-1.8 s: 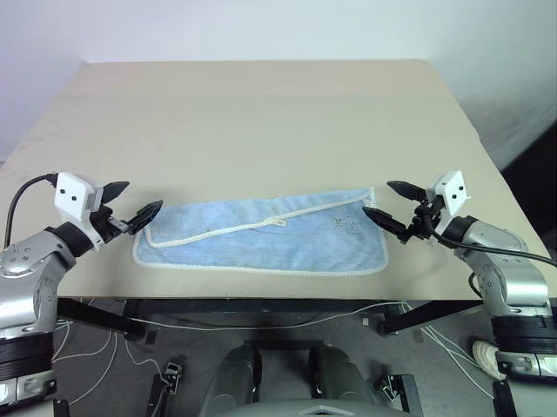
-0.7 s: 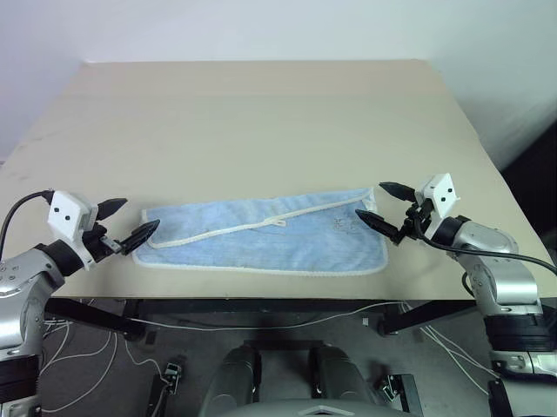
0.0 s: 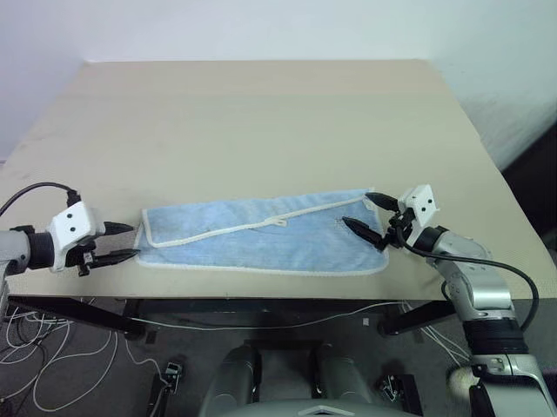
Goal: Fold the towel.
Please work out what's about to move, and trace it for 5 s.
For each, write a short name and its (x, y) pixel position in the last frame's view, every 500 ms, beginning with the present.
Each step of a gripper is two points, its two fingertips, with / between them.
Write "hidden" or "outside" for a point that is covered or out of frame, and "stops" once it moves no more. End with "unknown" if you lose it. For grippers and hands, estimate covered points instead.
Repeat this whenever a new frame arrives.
left gripper: (135, 228)/(141, 251) (144, 223)/(147, 258) (153, 220)/(158, 254) (159, 224)/(167, 255) (153, 220)/(164, 250) (151, 223)/(157, 237) (152, 222)/(154, 225) (151, 224)/(153, 227) (155, 229)/(157, 232) (157, 232)/(159, 235) (150, 227)/(152, 230)
right gripper: (365, 194)/(342, 217) (366, 198)/(340, 221) (366, 199)/(340, 221) (363, 200)/(339, 222) (363, 199)/(339, 221) (364, 198)/(339, 220) (363, 191)/(338, 214) (364, 178)/(343, 205) (364, 174)/(353, 202) (362, 180)/(359, 196) (366, 188)/(368, 191)

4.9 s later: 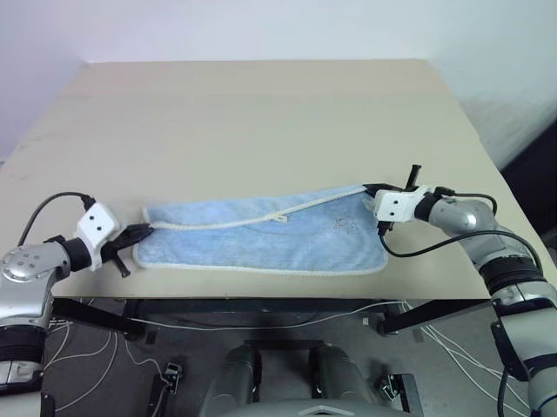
light blue towel: (266, 232) (266, 223) (265, 213) (264, 217) (262, 214) (261, 211) (260, 209) (260, 209) (259, 210) (256, 212) (253, 213)
left gripper: (152, 226)/(154, 228) (140, 233)/(142, 236) (128, 241)/(130, 244) (123, 244)/(126, 248) (131, 224)/(136, 229) (139, 204)/(146, 211) (130, 188)/(148, 201) (113, 176)/(140, 193) (169, 187)/(190, 212) (194, 198)/(212, 226) (204, 204)/(220, 233)
right gripper: (363, 184)/(365, 188) (379, 201)/(380, 205) (395, 217)/(394, 222) (397, 230)/(396, 236) (386, 212)/(384, 219) (374, 193)/(372, 201) (372, 187)/(369, 200) (372, 205)/(374, 212) (366, 218)/(376, 233) (359, 209)/(369, 233) (357, 209)/(361, 222)

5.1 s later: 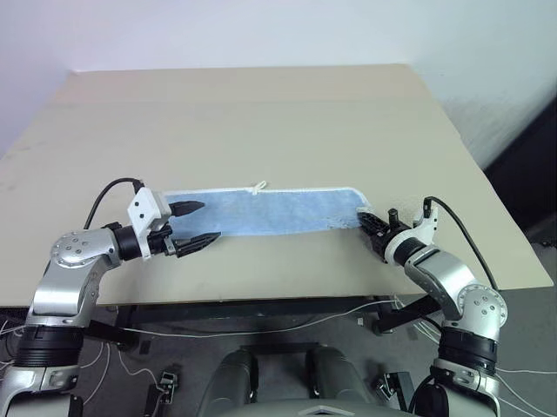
light blue towel: (253, 213) (287, 211) (298, 212) (287, 211) (282, 211) (280, 211) (280, 211) (283, 211) (287, 212) (266, 210) (244, 206)
left gripper: (205, 204)/(221, 233) (209, 204)/(225, 233) (214, 206)/(229, 234) (221, 205)/(236, 234) (220, 207)/(237, 235) (208, 222)/(230, 237) (215, 231)/(228, 232) (220, 228)/(226, 218) (216, 218)/(220, 209) (187, 211)/(189, 208) (182, 184)/(184, 184)
right gripper: (358, 213)/(359, 218) (398, 216)/(399, 220) (387, 203)/(389, 207) (321, 220)/(322, 223) (304, 218)/(297, 226) (323, 193)/(315, 200) (317, 191)/(314, 195) (313, 185)/(313, 188) (318, 179)/(318, 181) (323, 187)/(323, 190) (331, 188)/(331, 190)

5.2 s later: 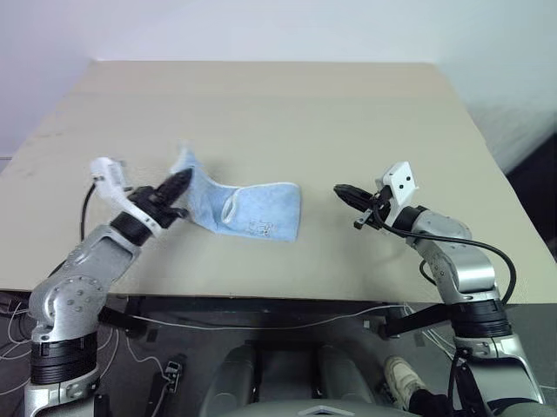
light blue towel: (239, 204) (254, 206) (257, 207) (256, 208) (256, 208) (256, 210) (256, 210) (256, 210) (247, 211) (244, 211) (249, 207)
left gripper: (191, 169)/(192, 170) (264, 199)/(266, 201) (285, 218)/(287, 219) (267, 208)/(288, 228) (244, 184)/(245, 186) (245, 208)/(247, 210) (193, 182)/(195, 183) (181, 202)/(183, 203) (186, 206)/(188, 208) (191, 208)/(193, 210) (199, 203)/(201, 206)
right gripper: (334, 186)/(334, 189) (338, 192)/(337, 195) (339, 194)/(338, 197) (336, 190)/(336, 193) (281, 175)/(280, 177) (272, 213)/(272, 215) (309, 187)/(300, 195) (297, 208)/(299, 212) (264, 212)/(272, 218) (262, 214)/(265, 216) (272, 206)/(274, 208)

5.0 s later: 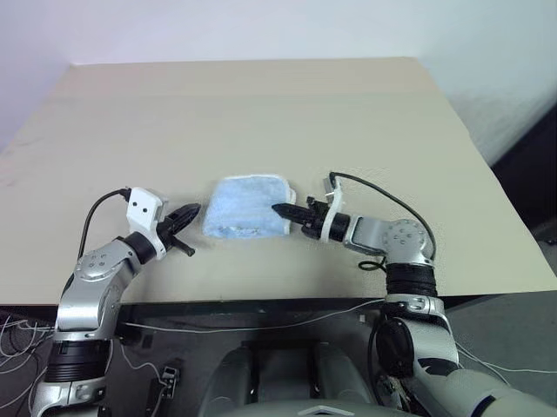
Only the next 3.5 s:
light blue towel: (249, 207) (434, 139) (440, 180) (458, 177) (453, 181) stops
left gripper: (199, 203)/(201, 206) (222, 200)/(224, 202) (244, 201)/(245, 202) (244, 201)/(245, 203) (246, 203)/(248, 205) (221, 197)/(223, 199) (200, 195)/(203, 197) (188, 194)/(191, 195)
right gripper: (272, 206)/(274, 208) (441, 123)/(444, 128) (441, 199)/(444, 203) (470, 192)/(472, 197) (460, 174)/(461, 207) (482, 132)/(480, 163) (402, 159)/(383, 183) (353, 175)/(325, 195)

